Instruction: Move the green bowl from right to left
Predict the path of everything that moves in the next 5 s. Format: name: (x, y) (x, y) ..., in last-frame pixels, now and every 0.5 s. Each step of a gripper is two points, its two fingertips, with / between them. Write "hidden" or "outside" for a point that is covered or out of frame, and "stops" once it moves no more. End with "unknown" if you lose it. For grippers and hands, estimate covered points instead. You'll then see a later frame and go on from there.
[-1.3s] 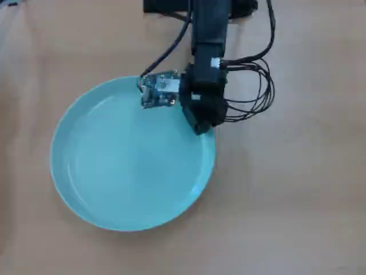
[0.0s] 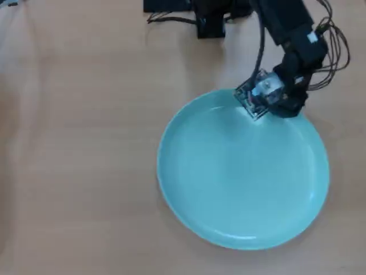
turquoise shallow bowl: (244, 169) (292, 156) (323, 143) (335, 140) (339, 138) (343, 136) stops
black robot gripper: (285, 113)/(289, 107) (319, 91)/(321, 85) (340, 74)/(341, 67) (345, 70)/(346, 62) (347, 71)/(347, 61) (350, 70)/(348, 59) (351, 69)/(349, 59) (358, 70)/(350, 52) (353, 83)/(336, 59) (315, 94)/(296, 71) (280, 83)/(264, 64)

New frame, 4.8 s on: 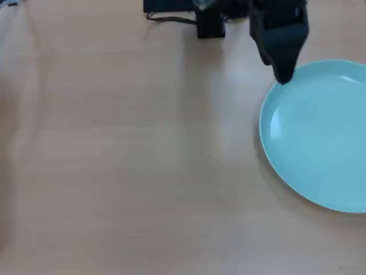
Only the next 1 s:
black robot gripper: (283, 84)/(267, 64) (276, 82)/(259, 65) (269, 81)/(251, 65)

